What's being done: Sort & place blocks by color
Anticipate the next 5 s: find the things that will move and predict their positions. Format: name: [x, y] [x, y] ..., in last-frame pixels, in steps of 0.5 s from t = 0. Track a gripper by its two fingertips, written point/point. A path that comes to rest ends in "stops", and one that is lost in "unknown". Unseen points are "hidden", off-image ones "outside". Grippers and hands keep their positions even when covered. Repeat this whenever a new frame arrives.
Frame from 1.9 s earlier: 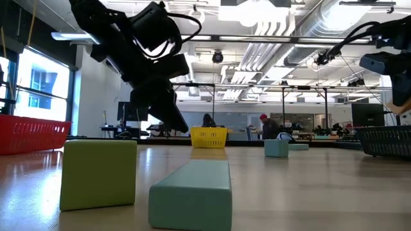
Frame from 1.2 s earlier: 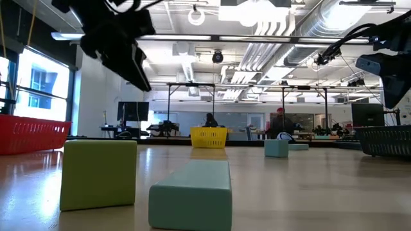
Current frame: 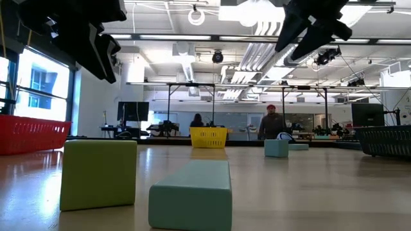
light blue cube: [276, 148] [276, 148] [276, 148] [276, 148] [276, 148] [275, 148] [266, 136] [235, 99] [200, 53] [184, 28] [182, 17]
robot's left gripper: [115, 83]/[107, 80] [115, 83]/[107, 80] [115, 83]/[108, 80] [115, 83]/[108, 79] [115, 82]/[108, 79] [116, 82]/[109, 79] [119, 80]/[111, 77] [141, 67]/[138, 70] [160, 44]/[160, 46] [168, 31]/[168, 34] [173, 17]/[175, 20]
robot's right gripper: [276, 53]/[291, 59] [252, 34]/[263, 48] [244, 59]/[257, 68] [258, 109]/[274, 110] [265, 140]/[281, 137] [273, 154]/[281, 151] [266, 145]/[273, 145] [229, 104]/[236, 107] [189, 47]/[193, 55] [176, 21]/[180, 31] [174, 9]/[178, 19]

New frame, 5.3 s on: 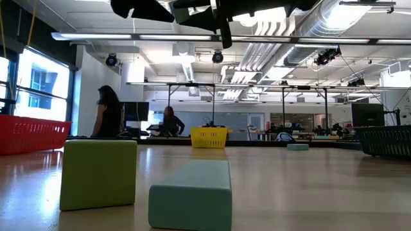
robot's left gripper: [173, 16]/[175, 19] [173, 17]/[175, 19] [171, 20]/[174, 21] [171, 19]/[174, 22] [173, 19]/[175, 24] [178, 13]/[180, 17] [180, 6]/[182, 10] stops
robot's right gripper: [174, 8]/[178, 18] [175, 10]/[178, 20] [175, 11]/[178, 21] [177, 11]/[180, 21] [177, 13]/[181, 23] [177, 14]/[181, 23] [176, 5]/[179, 16] outside/[177, 11] stops

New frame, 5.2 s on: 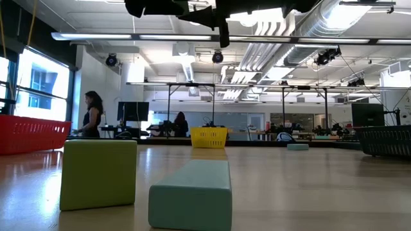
light blue cube: [180, 8] [180, 8] [180, 8] [171, 15] [129, 42] [87, 70] [52, 84] [37, 91] [30, 97] [26, 100] hidden
robot's left gripper: [181, 9]/[184, 13] [182, 8]/[185, 12] [182, 9]/[183, 12] [179, 16]/[180, 20] [143, 47]/[142, 51] [92, 76]/[90, 77] [45, 88]/[43, 89] [36, 93]/[34, 94] [26, 100]/[24, 101] [22, 103]/[18, 105] [24, 103]/[17, 106]
robot's right gripper: [175, 1]/[178, 13] [174, 1]/[177, 13] [175, 1]/[178, 13] outside/[180, 19] [174, 4]/[181, 25] [177, 26]/[186, 45] [206, 59]/[217, 80] [279, 82]/[287, 102] [409, 101]/outside outside outside

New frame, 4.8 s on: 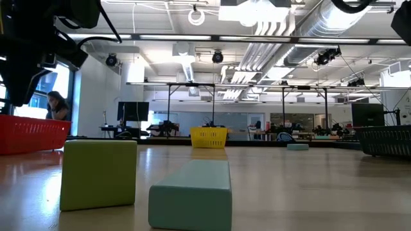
robot's left gripper: [23, 103]/[18, 106] [25, 103]/[17, 106] [36, 97]/[27, 97] [59, 90]/[52, 90] [73, 89]/[66, 89] [81, 88]/[74, 89] [101, 79]/[97, 85] [118, 82]/[117, 88] [128, 88]/[129, 92] [125, 103]/[129, 105] [130, 115]/[133, 116]
robot's right gripper: outside outside outside outside outside outside [385, 100]/[391, 96] [404, 96]/outside outside [402, 122]/outside [357, 100]/[370, 93]

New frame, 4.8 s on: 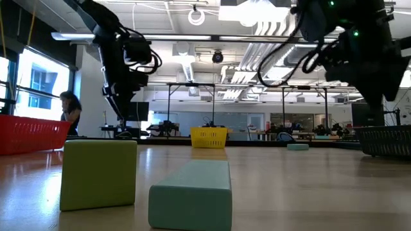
flat green block: hidden hidden hidden hidden hidden [131, 143] [162, 126] [188, 113] [205, 101] hidden hidden
robot's left gripper: [122, 118]/[125, 119] [133, 113]/[132, 114] [124, 130]/[121, 131] [121, 140]/[118, 143] [120, 145]/[119, 146] [127, 143]/[126, 143] [158, 128]/[158, 127] [184, 118]/[186, 117] [203, 102]/[206, 100] [199, 105]/[204, 103] [195, 108]/[200, 107]
robot's right gripper: [379, 109]/[393, 100] [351, 98]/[365, 92] [348, 99]/[362, 93] [345, 99]/[359, 94] [341, 100]/[356, 96] [329, 100]/[343, 98] [323, 100]/[337, 98] [320, 100]/[335, 98] [317, 99]/[332, 98] [315, 99]/[330, 99] [309, 99]/[324, 98]

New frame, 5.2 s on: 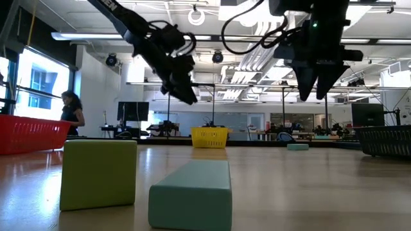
flat light blue block: [298, 147] [298, 147] [298, 147] [298, 147] [298, 147] [298, 147] [298, 147] [298, 147] [290, 142] [260, 121] [231, 102]
robot's left gripper: [191, 103]/[195, 101] [179, 64]/[181, 60] [157, 80]/[156, 74] [151, 81]/[148, 73] [150, 79]/[146, 71] [150, 79]/[146, 71] [150, 80]/[145, 72] [151, 82]/[148, 77] [151, 82]/[147, 77] [152, 82]/[148, 77] [157, 79]/[153, 74]
robot's right gripper: [304, 101]/[318, 100] [289, 108]/[299, 107] [288, 111]/[292, 108] [293, 112]/[285, 108] [299, 126]/[289, 123] [307, 143]/[295, 141] [310, 150]/[299, 148] [309, 150]/[305, 148] [302, 147]/[299, 146] [284, 135]/[282, 133] [221, 103]/[223, 103]

